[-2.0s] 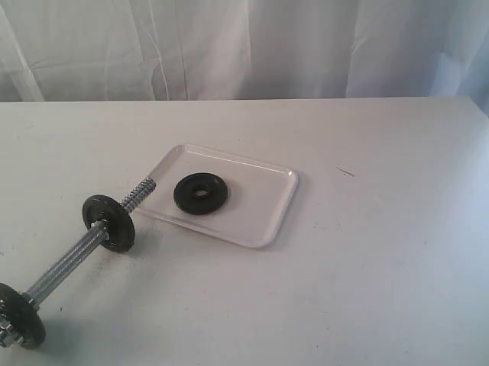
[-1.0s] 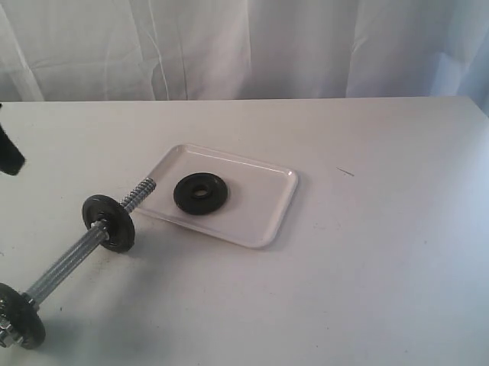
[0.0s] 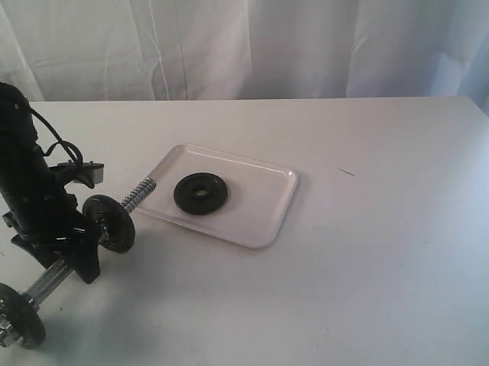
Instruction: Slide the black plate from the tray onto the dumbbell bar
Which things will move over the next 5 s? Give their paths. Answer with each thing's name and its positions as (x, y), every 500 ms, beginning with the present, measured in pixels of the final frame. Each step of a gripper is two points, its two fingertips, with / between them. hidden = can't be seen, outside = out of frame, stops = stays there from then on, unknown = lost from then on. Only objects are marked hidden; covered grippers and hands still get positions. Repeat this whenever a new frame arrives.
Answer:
chrome dumbbell bar with plates: (66, 266) (67, 267) (71, 269) (79, 264) (81, 253) (75, 251) (72, 258) (71, 257) (65, 258) stops
robot's left gripper: (53, 271)/(96, 277) (71, 279)/(110, 283) (85, 283)/(103, 285) (105, 280)/(121, 283) (103, 251)/(118, 255) (89, 263)/(104, 269) (90, 256)/(105, 263) (88, 251)/(104, 257) (79, 252)/(96, 258) stops
robot's right gripper: outside outside outside outside outside outside outside (210, 141)/(263, 128) (167, 181)/(218, 162) (163, 173)/(219, 156) (175, 180)/(227, 157)

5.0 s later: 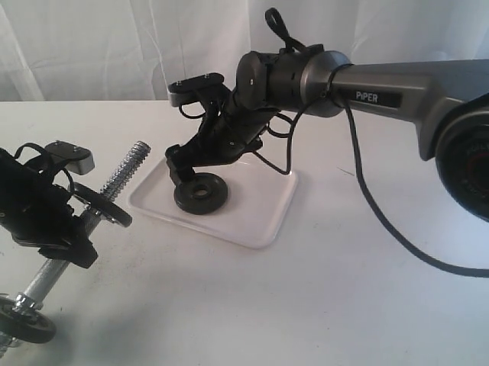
black weight plate: (201, 193) (201, 193) (201, 193) (201, 193) (201, 193) (201, 193) (205, 193) (209, 192) (230, 180) (206, 137) (199, 124)
chrome dumbbell bar with plates: (65, 259) (65, 259) (65, 259) (65, 259) (65, 259) (65, 259) (65, 259) (65, 259) (65, 259) (74, 253) (82, 249)
robot's left gripper: (78, 253)/(94, 260) (78, 252)/(94, 259) (78, 252)/(94, 259) (77, 252)/(94, 259) (77, 252)/(94, 259) (77, 252)/(94, 259) (77, 252)/(94, 259) (77, 252)/(94, 259) (78, 252)/(94, 259) (93, 246)/(107, 255) (103, 240)/(116, 249)
robot's right gripper: (175, 180)/(227, 157) (169, 193)/(219, 168) (168, 191)/(218, 166) (165, 200)/(214, 174) (172, 206)/(219, 176) (176, 206)/(221, 175) (178, 207)/(221, 180) (179, 211)/(226, 188) (200, 176)/(247, 180) (182, 114)/(216, 149) (177, 98)/(208, 138)

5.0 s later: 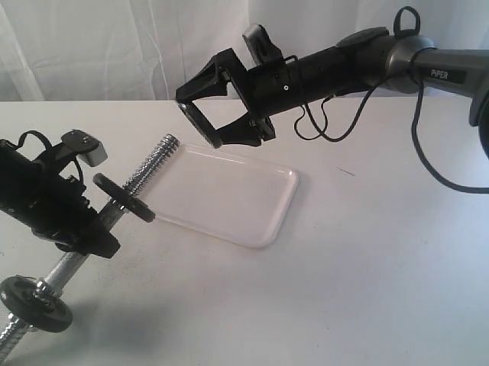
black weight plate: (199, 124) (180, 131) (169, 139) (161, 149) (155, 153) (128, 182) (121, 161) (128, 130) (138, 135) (138, 139) (138, 139)
chrome dumbbell bar with plates: (82, 249) (82, 249) (83, 246) (83, 243) (83, 242) (79, 239) (77, 217) (86, 178) (90, 174) stops
robot's left gripper: (103, 240)/(116, 249) (107, 240)/(119, 249) (106, 238)/(119, 247) (106, 234)/(119, 243) (106, 231)/(119, 240) (99, 225)/(112, 235) (94, 201)/(109, 211) (104, 159)/(119, 166) (111, 158)/(126, 163) (114, 158)/(129, 161) (115, 160)/(130, 162)
robot's right gripper: (177, 98)/(208, 138) (152, 108)/(187, 146) (151, 111)/(186, 147) (134, 127)/(173, 158) (124, 132)/(166, 158) (163, 13)/(190, 61) (198, 65)/(198, 65) (254, 106)/(254, 106) (255, 103)/(255, 103) stops

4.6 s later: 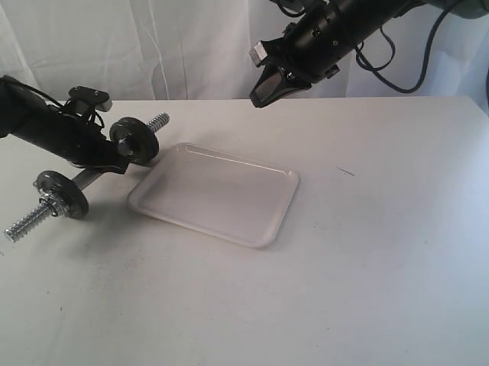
robot's left gripper: (114, 158)/(129, 161) (114, 160)/(130, 161) (116, 162)/(131, 162) (118, 165)/(133, 165) (116, 136)/(136, 133) (119, 136)/(139, 133) (97, 123)/(100, 123) (91, 146)/(93, 146) (27, 64)/(29, 63) outside outside
robot's right gripper: (255, 102)/(255, 102) (255, 102)/(255, 102) (255, 102)/(255, 102) (255, 102)/(255, 102) (255, 102)/(255, 102) (255, 102)/(255, 102) (255, 102)/(255, 102) (255, 102)/(255, 102) (312, 66)/(312, 66) (436, 25)/(436, 25) outside

